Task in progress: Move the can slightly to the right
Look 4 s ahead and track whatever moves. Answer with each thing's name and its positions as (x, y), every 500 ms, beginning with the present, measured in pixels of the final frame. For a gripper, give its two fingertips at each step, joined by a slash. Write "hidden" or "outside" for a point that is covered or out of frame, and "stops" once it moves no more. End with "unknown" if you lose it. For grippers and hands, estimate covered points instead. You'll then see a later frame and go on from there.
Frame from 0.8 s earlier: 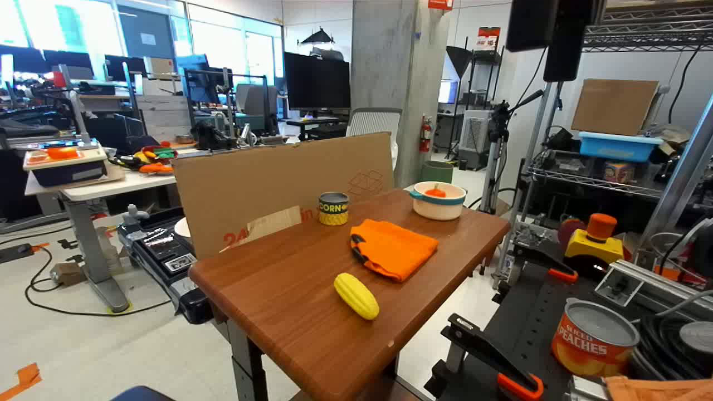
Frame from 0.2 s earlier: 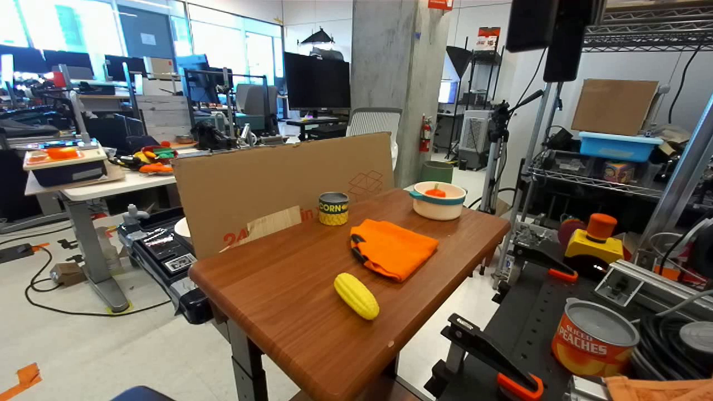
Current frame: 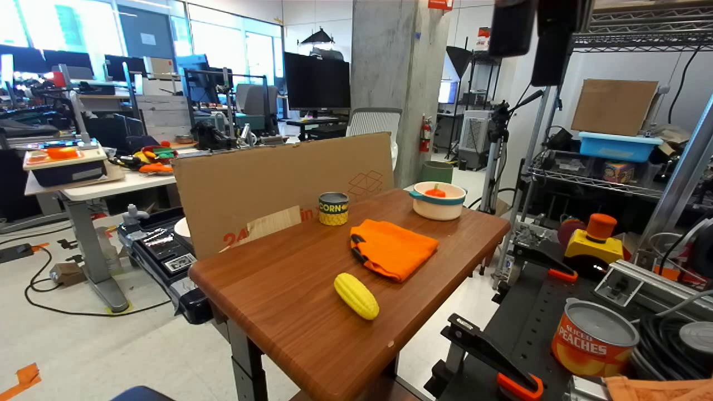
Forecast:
yellow corn can: (333, 208) (333, 208) (333, 208) (333, 208) (333, 208) (334, 208) (340, 204) (345, 201) (349, 199)
black robot gripper: (506, 56)/(546, 85) (367, 97)/(427, 115) (302, 139)/(356, 146) (294, 167)/(344, 169) (286, 196)/(332, 193) (283, 213)/(325, 207) (303, 188)/(343, 183) (322, 163)/(360, 160) (333, 148)/(371, 146)

